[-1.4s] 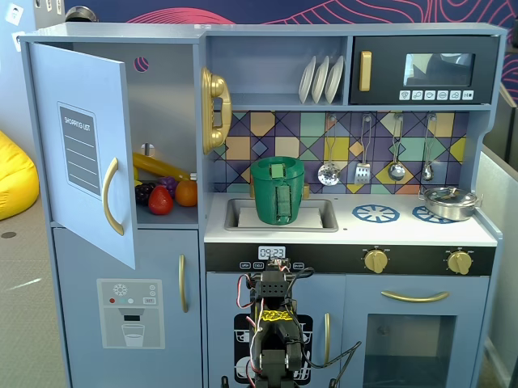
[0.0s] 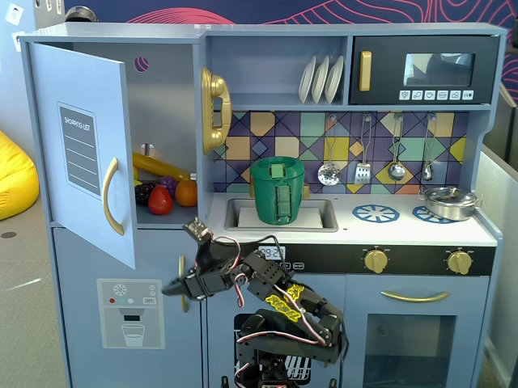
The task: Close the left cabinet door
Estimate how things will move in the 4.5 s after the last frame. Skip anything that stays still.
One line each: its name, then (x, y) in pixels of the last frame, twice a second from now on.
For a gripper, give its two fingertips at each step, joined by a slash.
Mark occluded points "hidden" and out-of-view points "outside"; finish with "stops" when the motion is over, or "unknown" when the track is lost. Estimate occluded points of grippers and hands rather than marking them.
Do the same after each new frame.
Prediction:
blue cabinet door with shopping list: (83, 147) (83, 147) (83, 147) (86, 147) (104, 141) (117, 135) stops
gripper: (173, 291)/(173, 291) (135, 266)/(135, 266) (105, 244)/(105, 244) (106, 233)/(106, 233) (138, 214)/(138, 214) (181, 195)/(181, 195) (190, 229)/(190, 229) (271, 307)/(271, 307) (283, 355)/(283, 355) (283, 357)/(282, 356)

